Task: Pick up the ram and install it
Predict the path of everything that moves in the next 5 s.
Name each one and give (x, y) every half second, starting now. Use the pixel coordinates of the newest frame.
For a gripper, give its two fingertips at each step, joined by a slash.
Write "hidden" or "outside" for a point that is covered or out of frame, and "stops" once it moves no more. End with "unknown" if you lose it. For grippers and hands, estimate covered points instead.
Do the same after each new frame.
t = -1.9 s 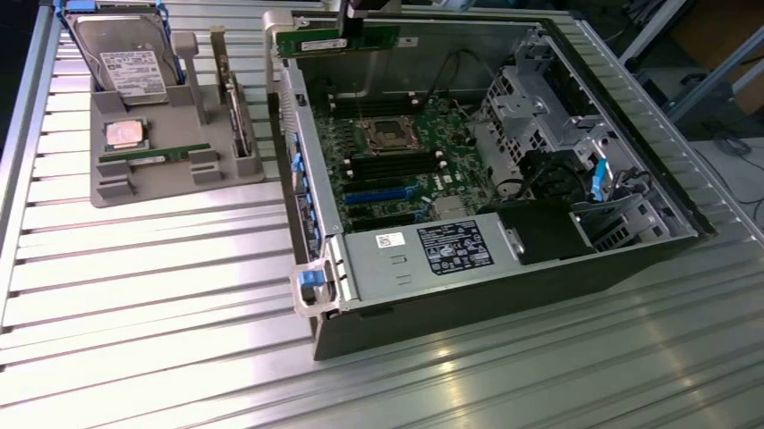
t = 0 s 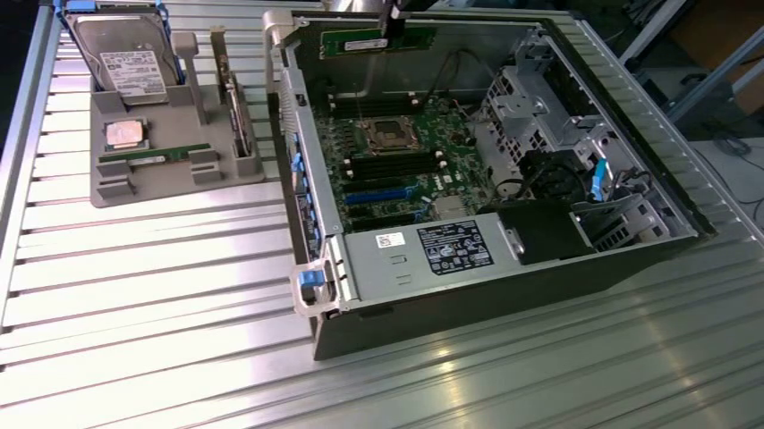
green RAM stick: (377, 42) (382, 41) (390, 40) (404, 40) (417, 40) (434, 41) (453, 42) (472, 42) (484, 42) stops
black robot gripper: (393, 38)/(392, 32) (397, 38)/(396, 32) (406, 38)/(404, 32) (420, 38)/(419, 32) (432, 38)/(431, 32) (449, 38)/(447, 32) (468, 38)/(465, 32) (488, 38)/(485, 32) (499, 39)/(496, 33) stops

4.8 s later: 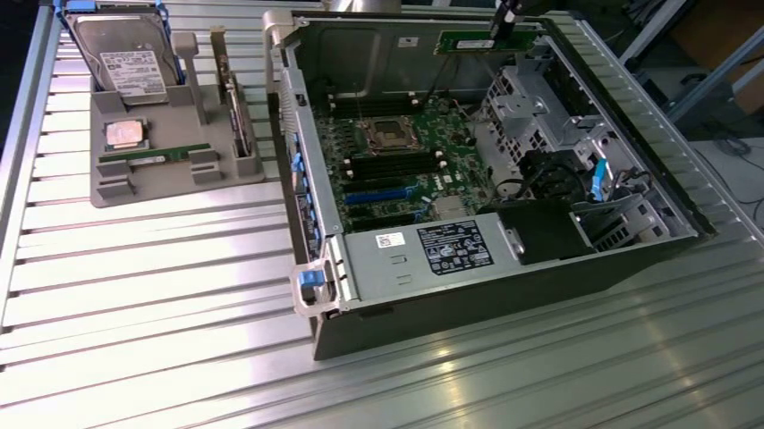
green RAM stick: (485, 42) (484, 45) (483, 47) (482, 50) (480, 53) (479, 56) (477, 59) (475, 63) (473, 66) (470, 71) (465, 77)
black robot gripper: (500, 39)/(498, 33) (499, 42)/(496, 36) (497, 45)/(495, 39) (495, 48)/(493, 42) (494, 51)/(491, 45) (492, 53)/(490, 47) (490, 57)/(488, 51) (488, 60)/(485, 54) (485, 64)/(483, 58) (483, 68)/(480, 62) (478, 74)/(476, 68)

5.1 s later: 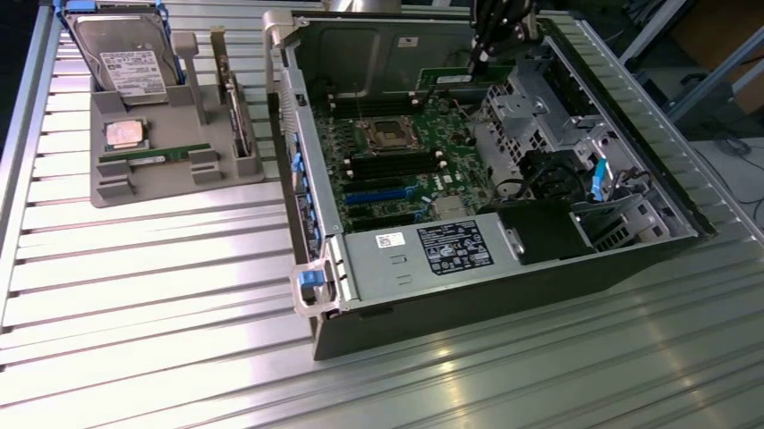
green RAM stick: (464, 77) (462, 80) (458, 84) (451, 88) (444, 92) (437, 96) (433, 100) (431, 103) (426, 108) (420, 112) (420, 117)
black robot gripper: (477, 75)/(475, 69) (475, 78)/(473, 72) (471, 82)/(469, 76) (463, 86)/(461, 80) (456, 90)/(454, 84) (448, 94)/(447, 88) (444, 98)/(443, 92) (441, 102)/(439, 96) (435, 106)/(434, 100) (429, 111)/(427, 105) (428, 116)/(427, 110)

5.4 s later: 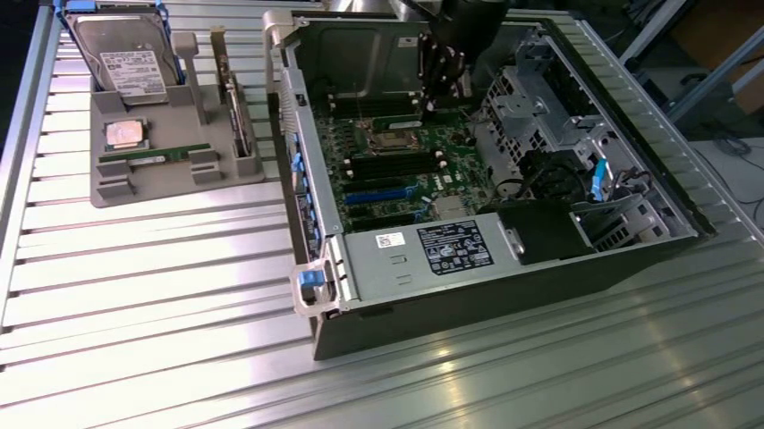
green RAM stick: (419, 122) (420, 127) (420, 131) (421, 134) (419, 140) (414, 148) (410, 153) (406, 156) (402, 158) (400, 161) (398, 164)
black robot gripper: (427, 120)/(426, 114) (429, 126)/(428, 120) (430, 130)/(429, 124) (431, 132)/(429, 126) (428, 138)/(427, 132) (423, 147)/(421, 141) (418, 152)/(417, 146) (415, 155)/(414, 149) (412, 158)/(411, 153) stops

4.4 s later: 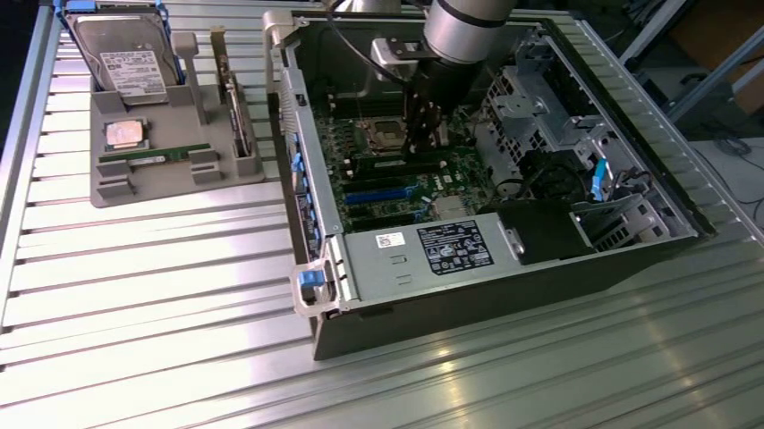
black robot gripper: (409, 161)/(408, 155) (409, 162)/(408, 156) (408, 163)/(407, 157) (408, 163)/(407, 153) (413, 161)/(411, 147) (424, 157)/(421, 142) (440, 153)/(435, 138) (456, 150)/(451, 135) (473, 146)/(467, 132) (482, 137)/(476, 123) (483, 131)/(477, 117)

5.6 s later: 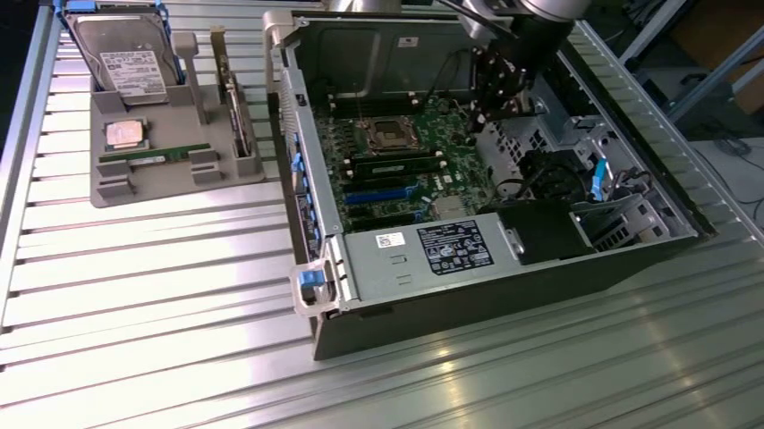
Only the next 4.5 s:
black robot gripper: (475, 132)/(469, 118) (465, 139)/(459, 125) (454, 146)/(450, 133) (447, 154)/(444, 145) (445, 157)/(442, 150) (444, 159)/(442, 153) (444, 159)/(441, 153) (443, 156)/(441, 150) (418, 158)/(417, 152) (403, 160)/(402, 154)

